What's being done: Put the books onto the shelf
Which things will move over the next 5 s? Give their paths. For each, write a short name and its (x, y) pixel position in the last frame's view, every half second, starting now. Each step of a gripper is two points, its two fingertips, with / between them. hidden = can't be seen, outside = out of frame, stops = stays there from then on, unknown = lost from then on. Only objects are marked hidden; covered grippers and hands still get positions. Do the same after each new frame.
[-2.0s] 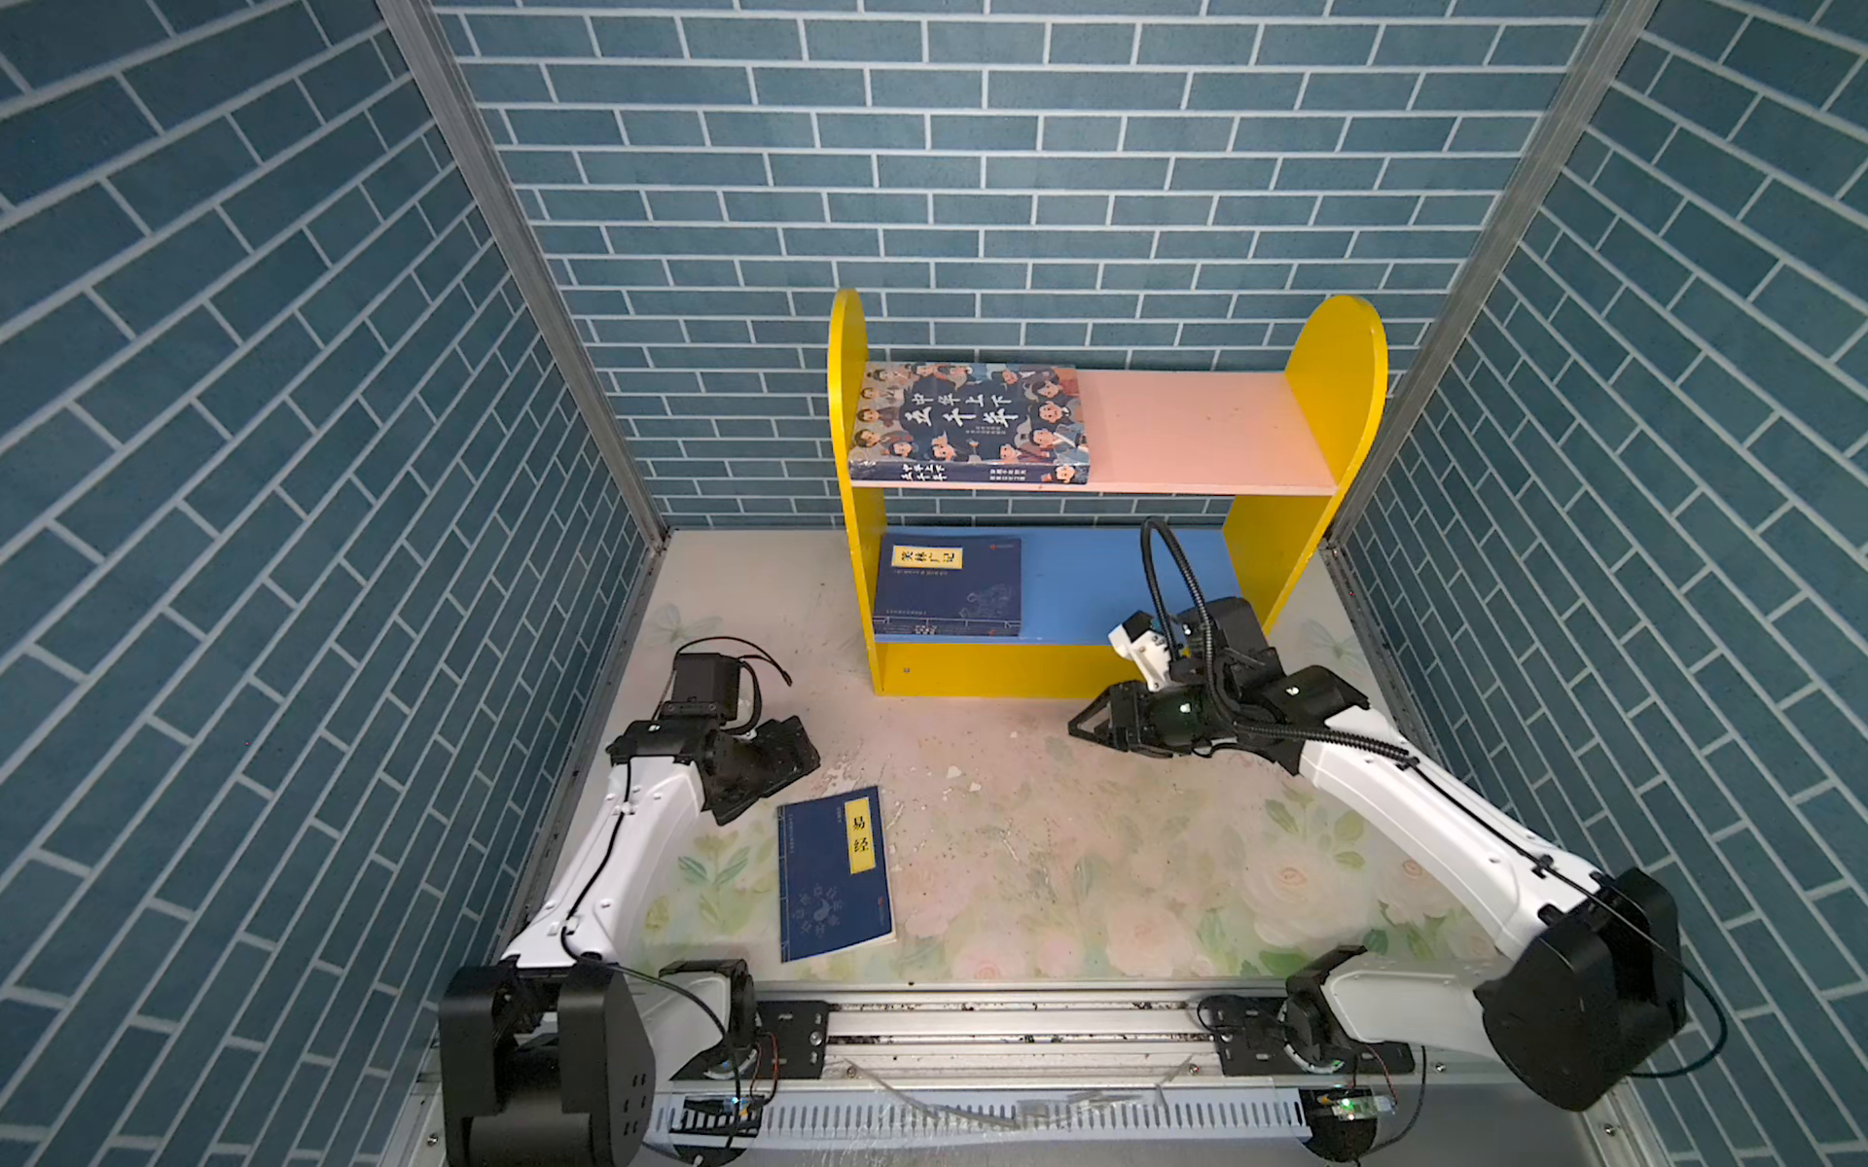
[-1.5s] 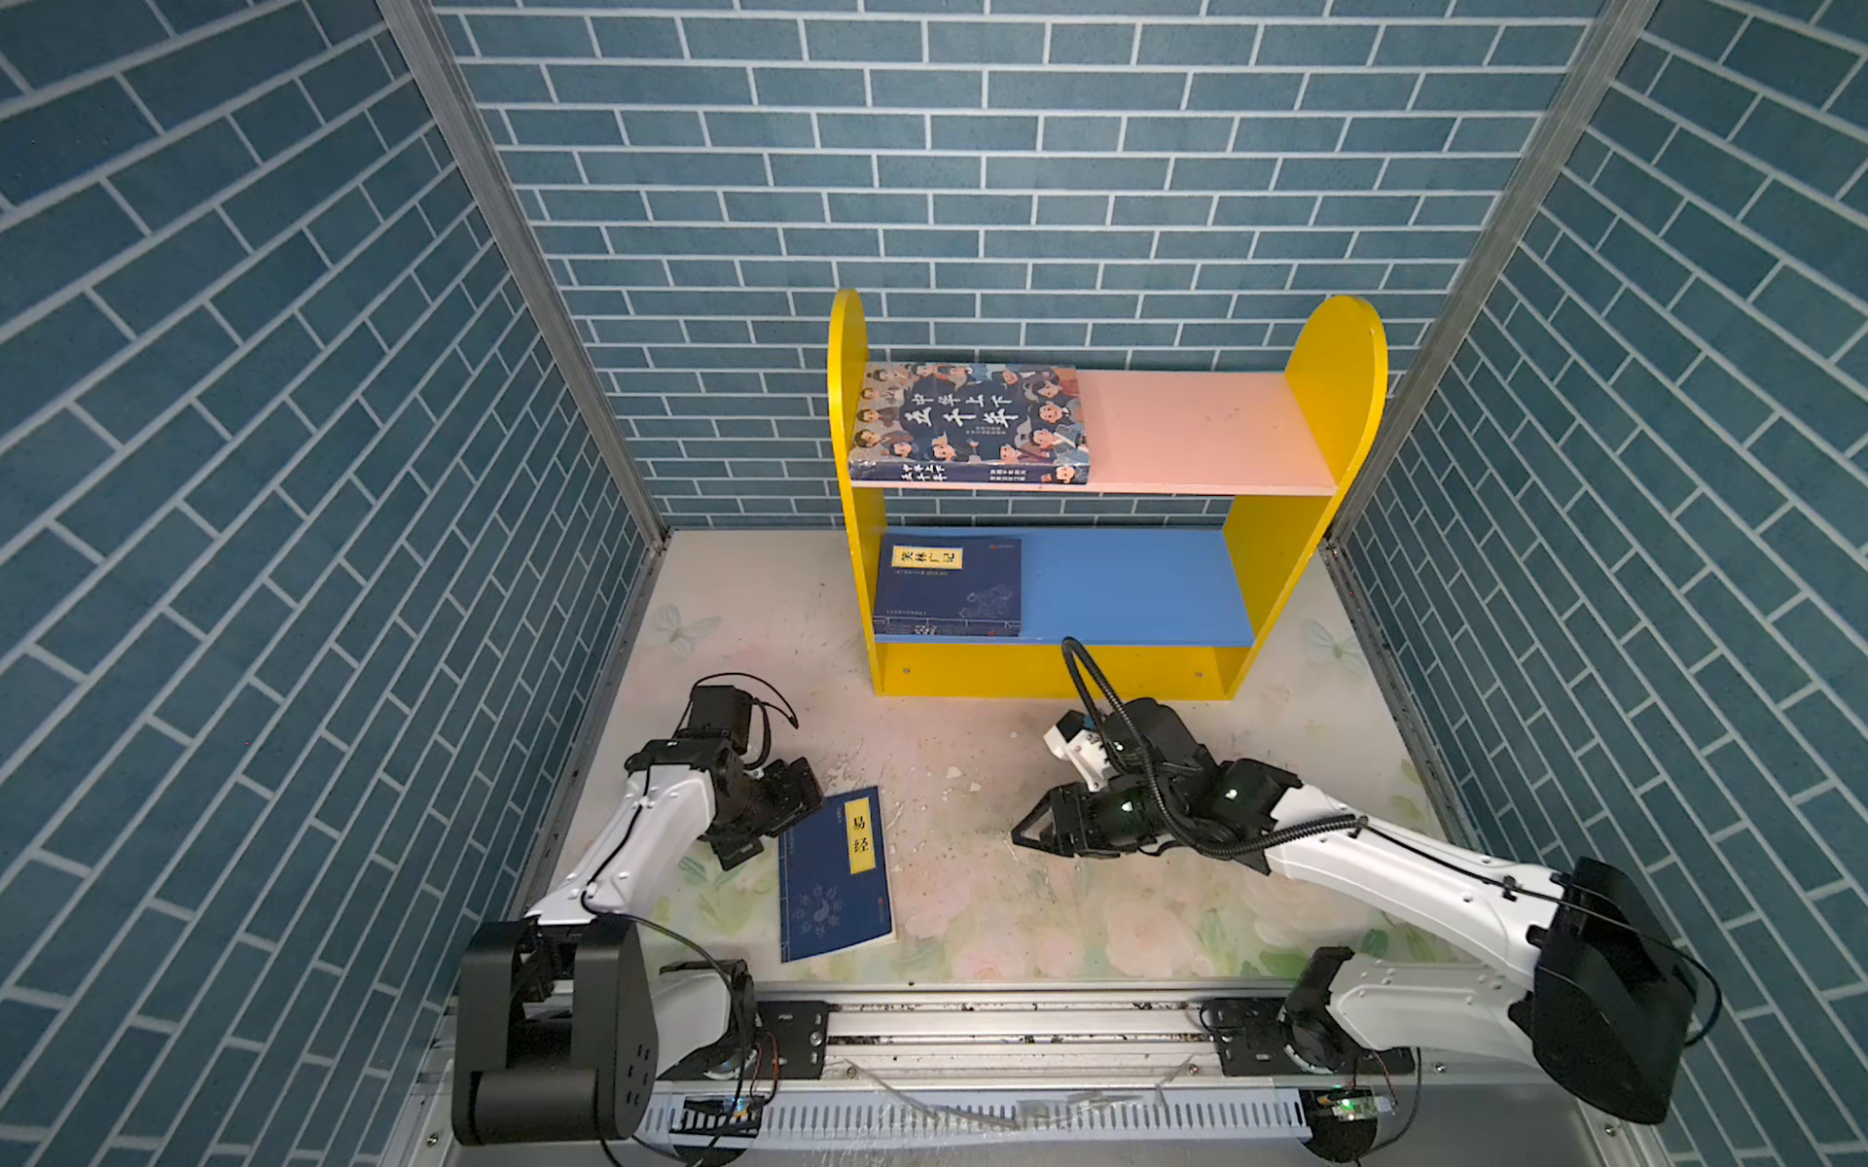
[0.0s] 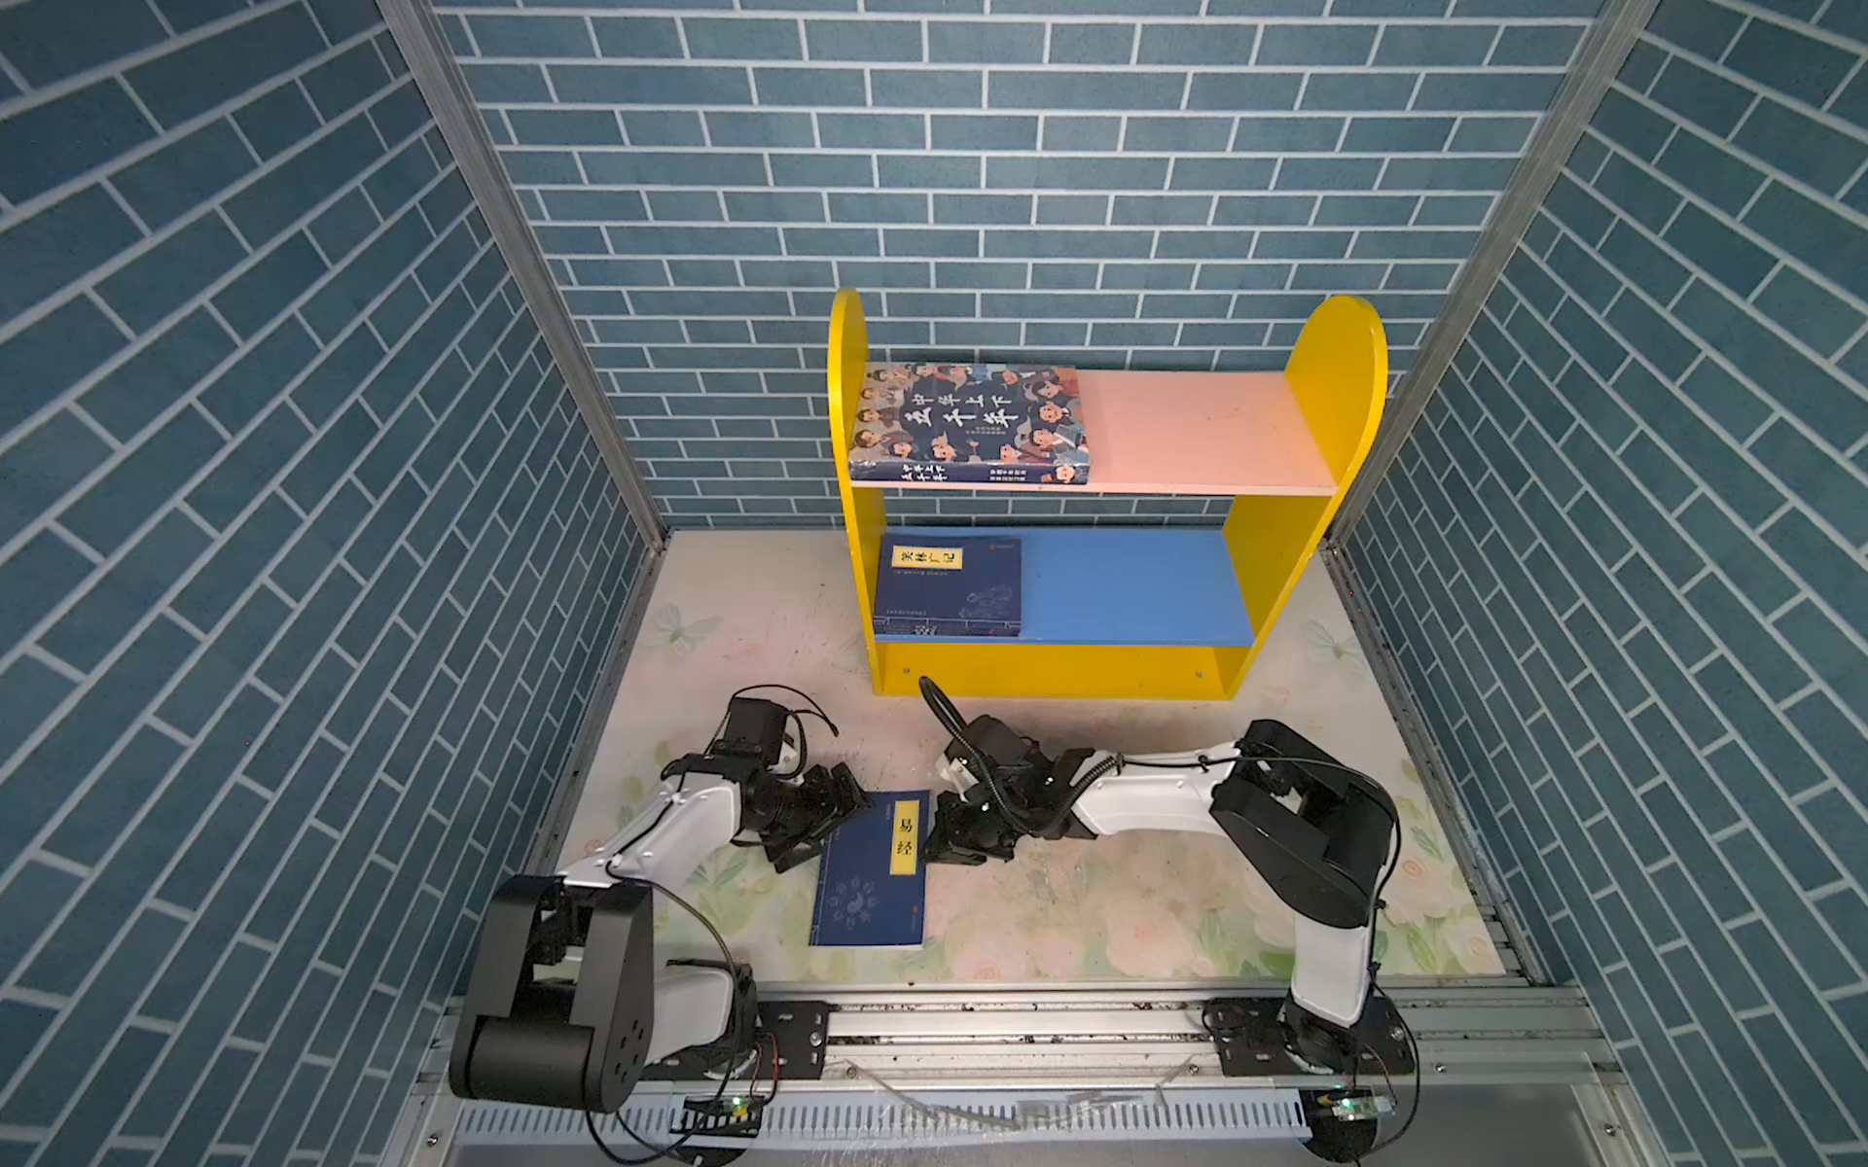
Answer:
dark blue book with yellow label: (873, 866) (902, 827) (916, 811) (924, 811) (931, 811) (932, 811) (936, 811) (937, 805) (938, 790) (930, 781) (918, 771)
robot's left gripper: (825, 847)/(874, 807) (852, 826)/(900, 790) (852, 825)/(899, 797) (880, 822)/(922, 797) (882, 821)/(925, 795) (883, 821)/(926, 795) (889, 824)/(932, 798) (880, 804)/(926, 783) (861, 794)/(904, 771) (882, 796)/(917, 770) (910, 769)/(917, 760)
robot's right gripper: (923, 854)/(925, 854) (965, 790)/(984, 795) (967, 812)/(989, 820) (954, 821)/(977, 830) (965, 823)/(977, 828) (968, 823)/(972, 825) (968, 822)/(976, 824) (968, 812)/(972, 813) (968, 788)/(971, 790) stops

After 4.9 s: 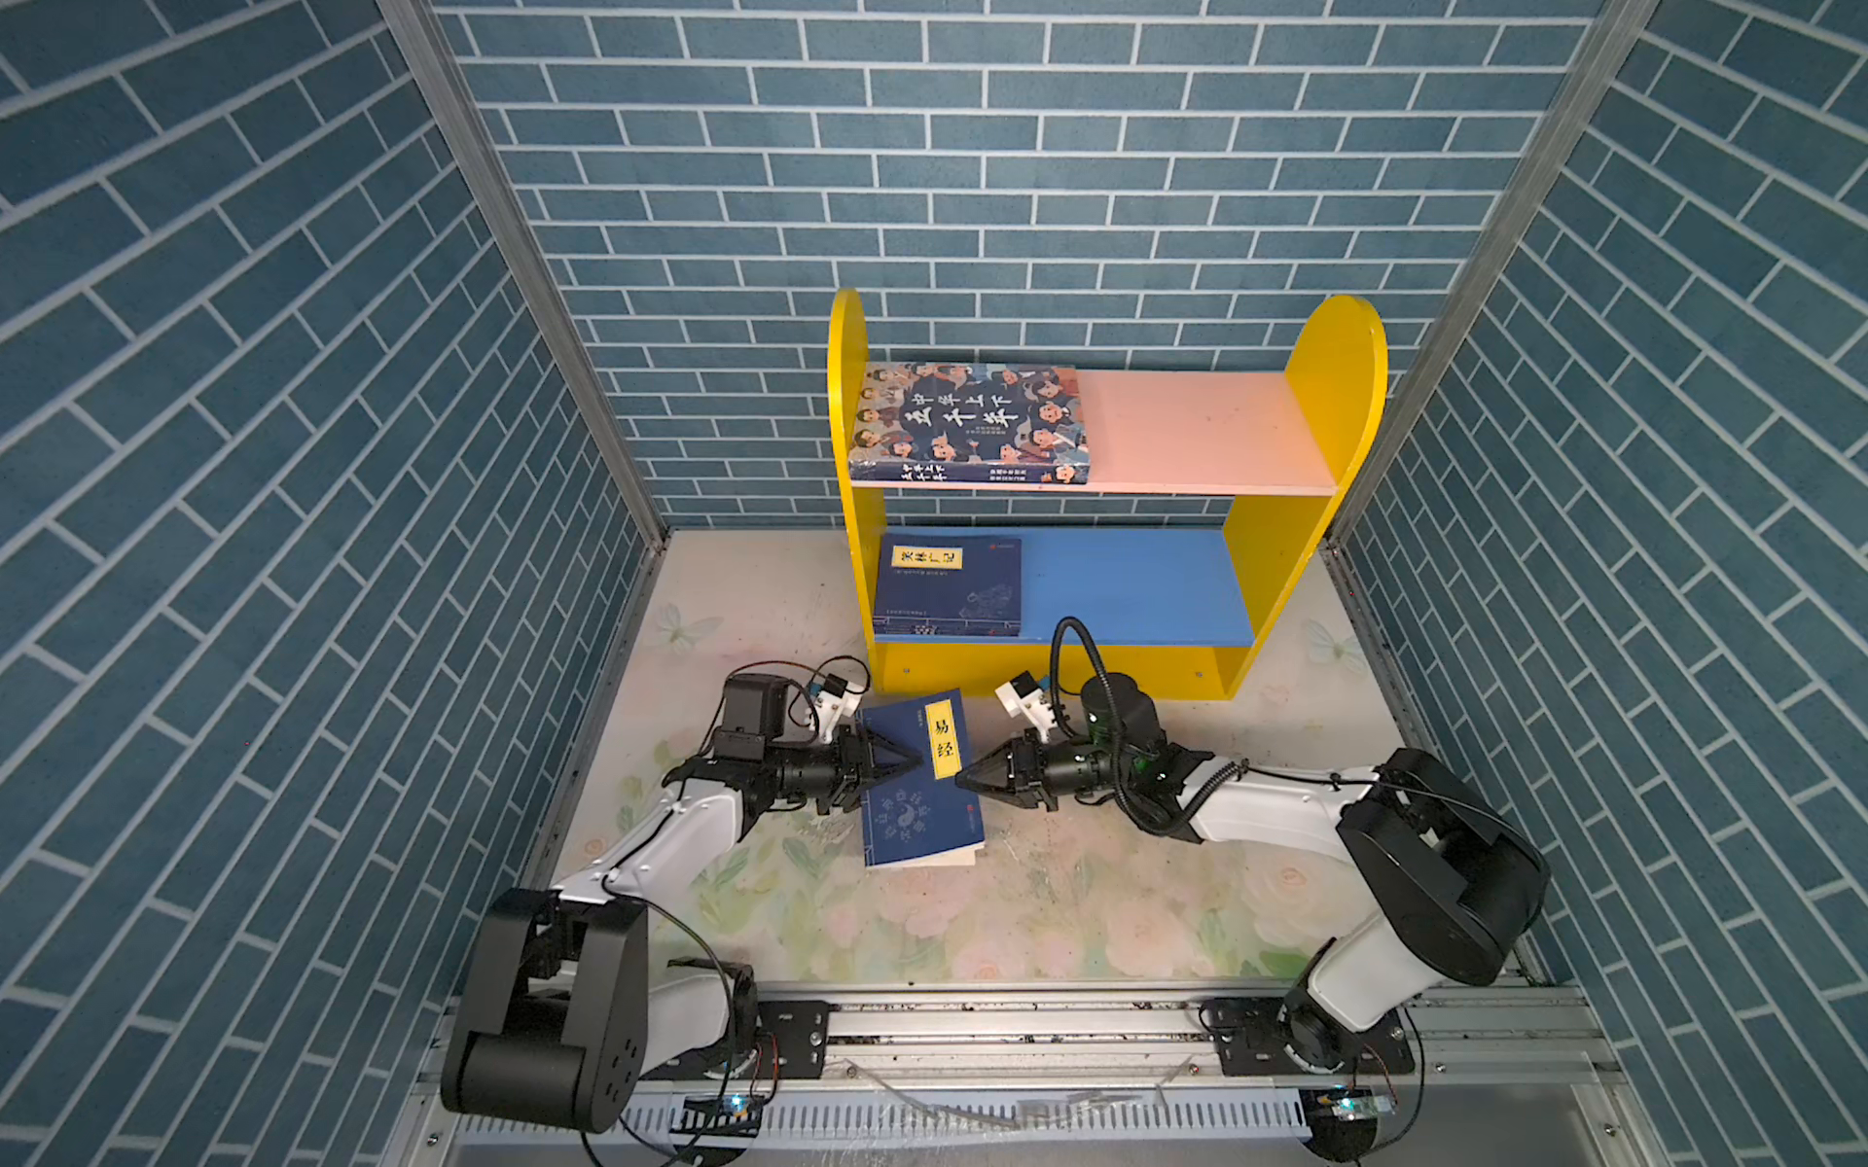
dark blue book with yellow label: (919, 779) (913, 749) (911, 727) (909, 724) (906, 730) (916, 746) (958, 762) (976, 794) (972, 803) (978, 767) (979, 715)
robot's left gripper: (906, 777)/(920, 760) (903, 754)/(906, 750) (899, 713)/(903, 709) (899, 712)/(902, 707) (897, 717)/(899, 713) (887, 742)/(900, 720) (872, 740)/(903, 721) (916, 771)/(928, 753) (941, 782)/(942, 779) (950, 733)/(951, 731) (951, 693)/(952, 690)
robot's right gripper: (958, 780)/(960, 781) (973, 770)/(990, 789) (961, 777)/(979, 802) (923, 788)/(937, 817) (931, 758)/(936, 782) (945, 770)/(946, 773) (1007, 764)/(1008, 765) (1032, 802)/(1034, 803) (1024, 806)/(1026, 807) (1038, 774)/(1046, 783) (1036, 742)/(1038, 749)

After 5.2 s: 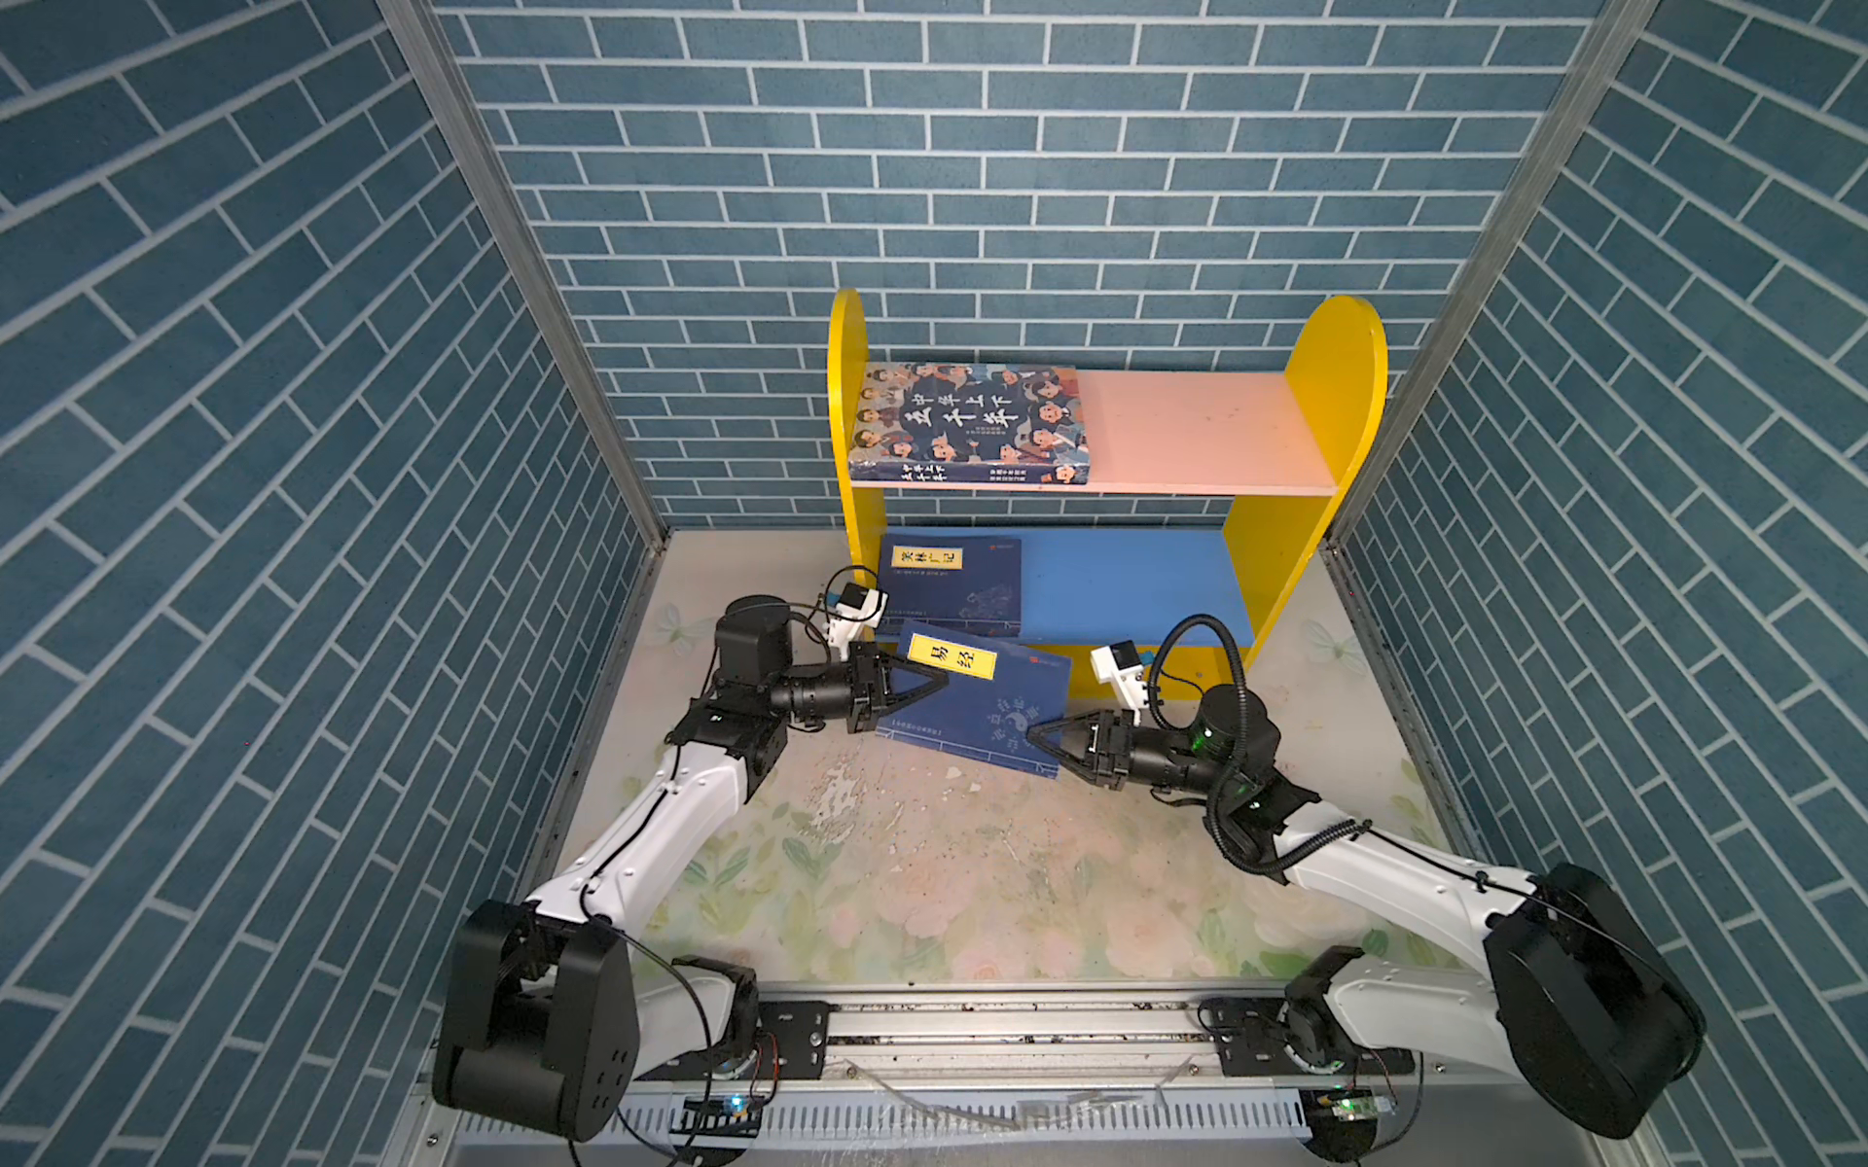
dark blue book with yellow label: (975, 697) (983, 657) (991, 616) (991, 592) (983, 584) stops
robot's left gripper: (944, 681)/(946, 679) (908, 690)/(922, 666) (858, 692)/(880, 668) (857, 695)/(881, 671) (855, 696)/(880, 671) stops
robot's right gripper: (1029, 733)/(1030, 738) (1021, 710)/(1021, 712) (1048, 640)/(1048, 642) (1042, 614)/(1043, 616) (1033, 601)/(1033, 602) (1029, 603)/(1030, 605) (1021, 594)/(1023, 596) (1017, 596)/(1021, 601) (1027, 600)/(1039, 611) stops

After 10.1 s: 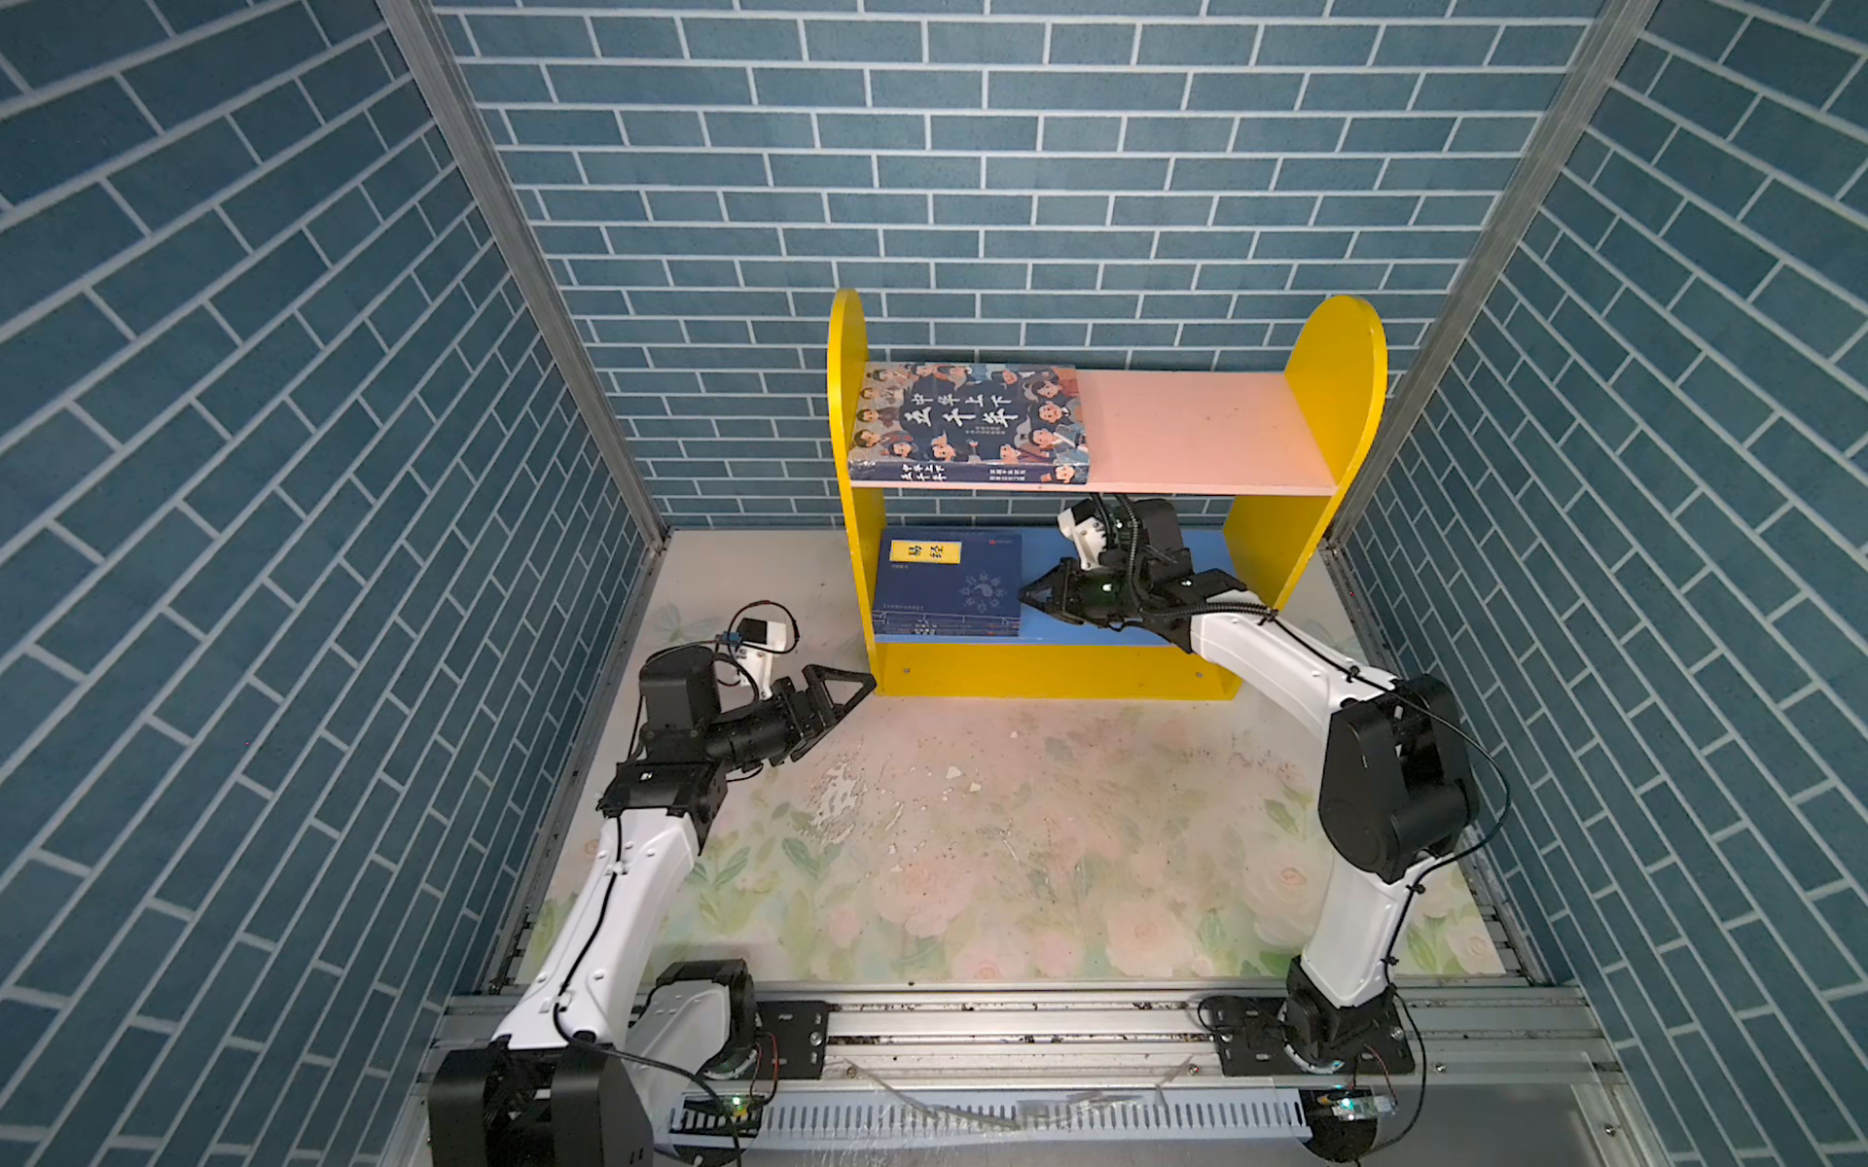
robot's left gripper: (845, 707)/(872, 681) (845, 707)/(872, 681) (845, 707)/(872, 681) (840, 712)/(872, 687) (799, 702)/(854, 685) (763, 693)/(830, 682) (741, 696)/(812, 687) (749, 702)/(818, 701) (740, 674)/(810, 676) (732, 702)/(803, 706) (736, 698)/(807, 704)
robot's right gripper: (1018, 595)/(1019, 595) (1017, 594)/(1018, 594) (1013, 592)/(1021, 595) (1052, 591)/(1067, 596) (1087, 672)/(1106, 678) (1135, 711)/(1187, 712) (1180, 710)/(1252, 709) (1227, 718)/(1309, 721) (1279, 716)/(1361, 736) (1277, 730)/(1353, 752) (1278, 700)/(1353, 720)

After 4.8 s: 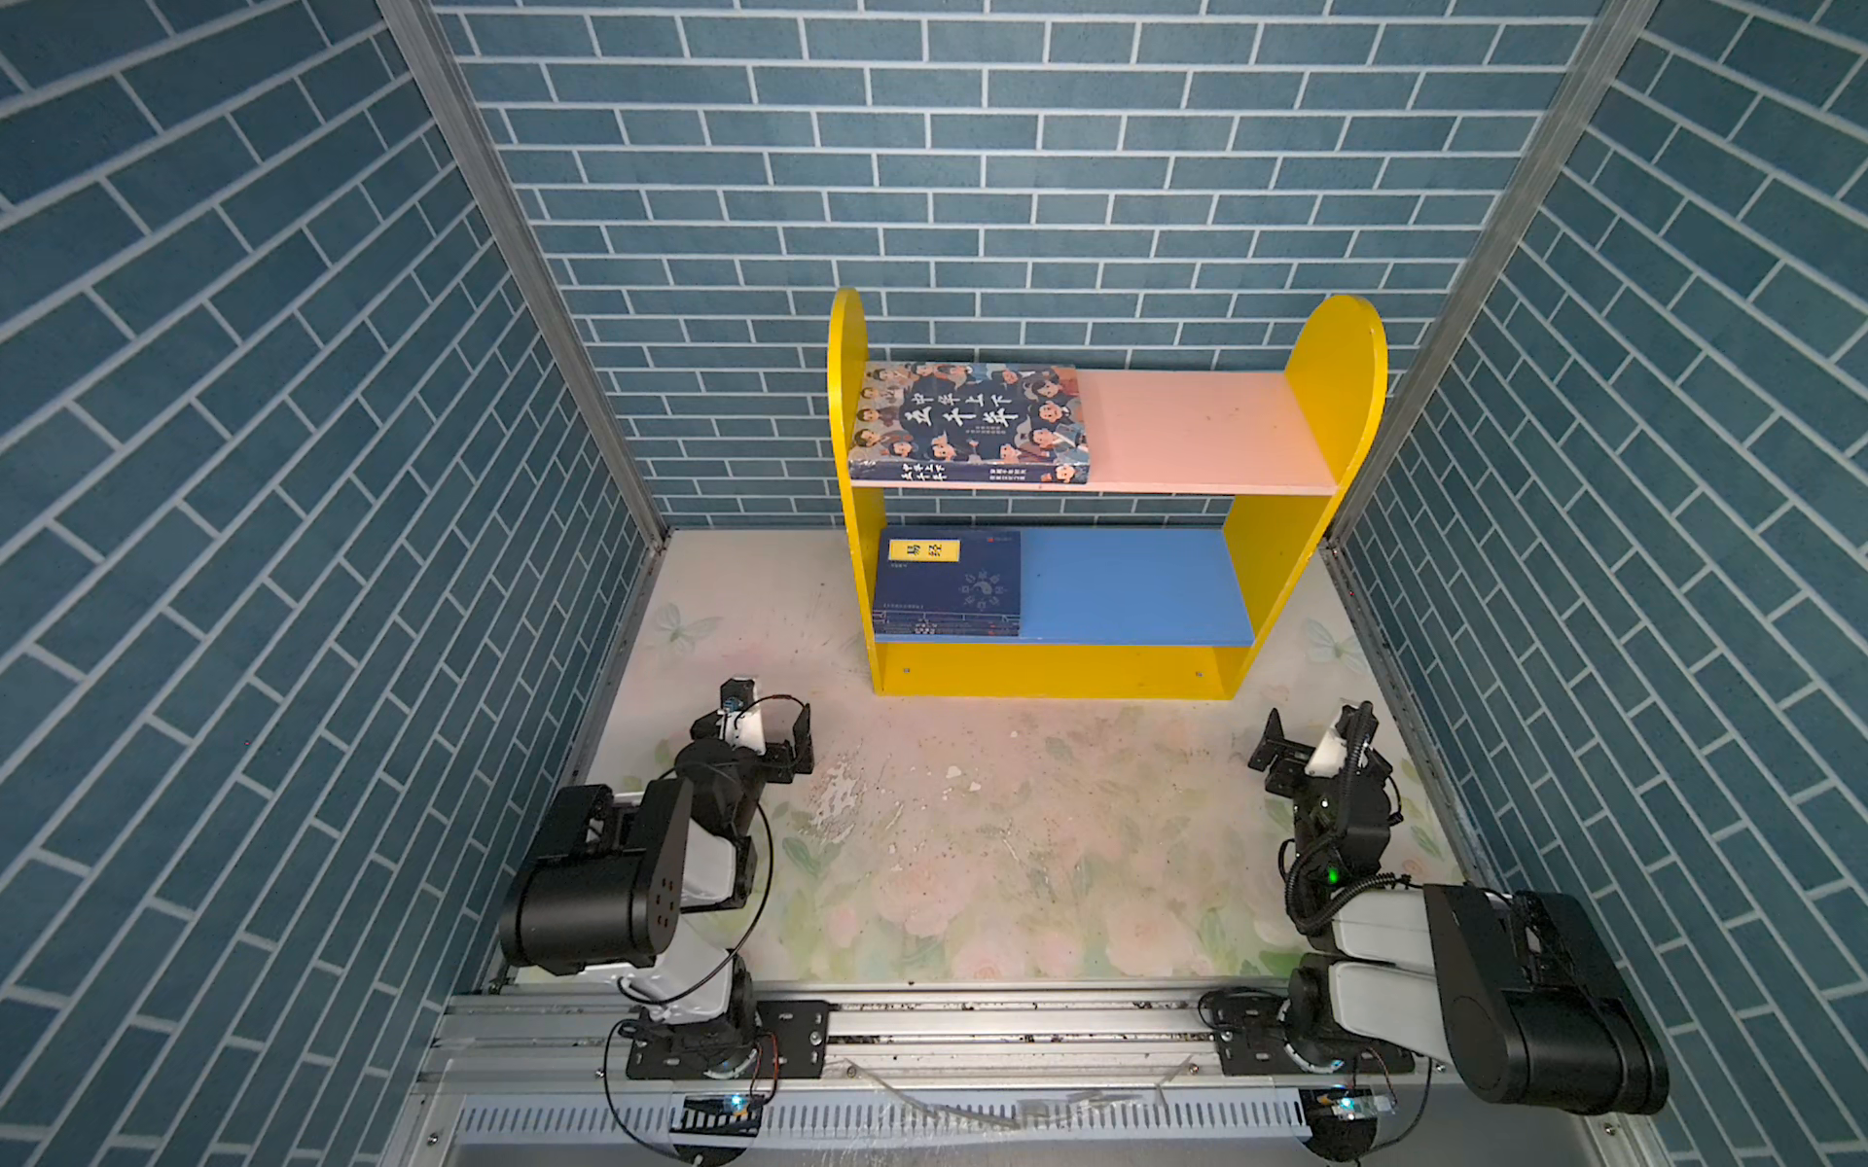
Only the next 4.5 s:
robot's left gripper: (738, 705)/(808, 710) (740, 687)/(809, 694) (748, 676)/(816, 684) stops
robot's right gripper: (1277, 714)/(1353, 735) (1265, 698)/(1336, 715) (1257, 684)/(1326, 698) stops

